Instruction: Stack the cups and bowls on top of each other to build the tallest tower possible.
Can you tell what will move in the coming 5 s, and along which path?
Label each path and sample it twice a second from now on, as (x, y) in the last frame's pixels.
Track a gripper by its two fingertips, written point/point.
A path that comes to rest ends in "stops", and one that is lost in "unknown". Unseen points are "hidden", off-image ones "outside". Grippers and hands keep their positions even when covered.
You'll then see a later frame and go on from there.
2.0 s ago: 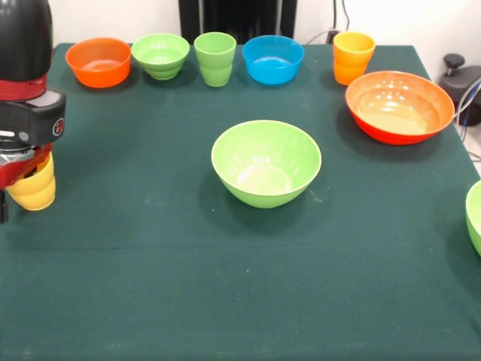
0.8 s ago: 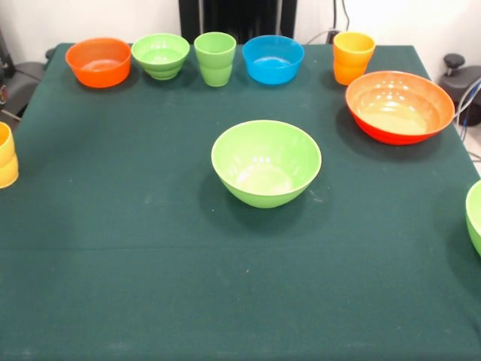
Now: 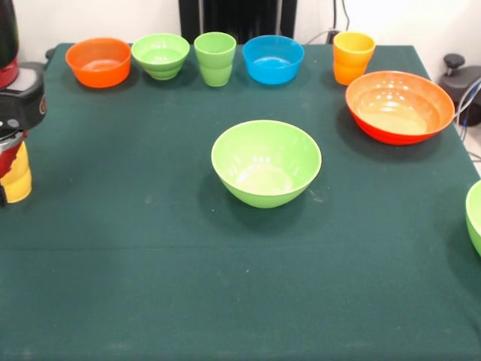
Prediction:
yellow plastic cup: (8, 169) (14, 174) (29, 179) stops
robot gripper: (3, 205)/(12, 167) (13, 206)/(24, 167) (29, 204)/(41, 172) (47, 208)/(60, 176) (72, 211)/(84, 178) (86, 210)/(98, 178) (39, 180)/(57, 150) outside outside outside outside

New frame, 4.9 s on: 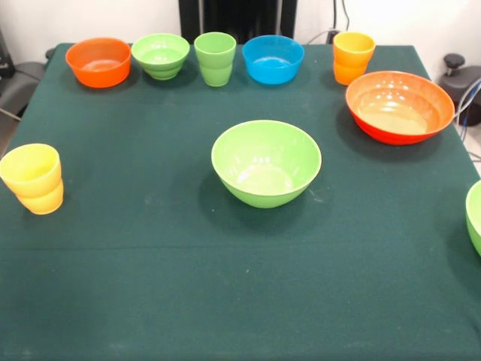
yellow plastic cup: (32, 178) (32, 178) (32, 178) (32, 178) (32, 178) (39, 174) (44, 171) (44, 171) (44, 171) hidden (44, 171)
robot gripper: outside outside outside outside outside outside (1, 240)/(15, 210) (3, 241)/(17, 210) (19, 248)/(35, 215) (49, 259)/(64, 225) (36, 252)/(54, 217)

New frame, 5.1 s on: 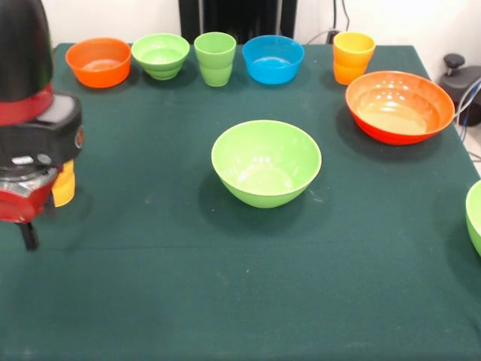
yellow plastic cup: (44, 171) (44, 171) (44, 171) (44, 171) (44, 171) (44, 171) (44, 171) (44, 171) (44, 171) (47, 175) (49, 186)
robot gripper: (32, 250)/(50, 215) (3, 190)/(26, 159) (1, 164)/(12, 134) (0, 159)/(10, 130) (0, 167)/(13, 138) (0, 177)/(16, 148) (8, 186)/(27, 158) (17, 192)/(37, 163) (22, 198)/(42, 168) (35, 221)/(53, 183) (34, 239)/(51, 206)

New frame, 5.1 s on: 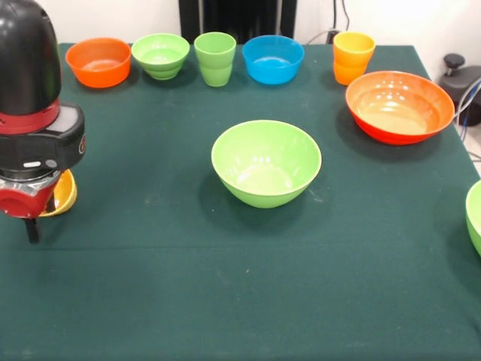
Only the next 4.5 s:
yellow plastic cup: (50, 188) (49, 192) (49, 193) (37, 201) (19, 214) (18, 218) (62, 209) (106, 198) (82, 182) (26, 173)
robot gripper: (34, 242)/(51, 211) (36, 221)/(42, 199) (37, 222)/(43, 200) (22, 231)/(28, 208) (5, 244)/(9, 221) (7, 247)/(10, 225) (48, 237)/(56, 216) (92, 224)/(99, 204) (61, 205)/(70, 186) outside

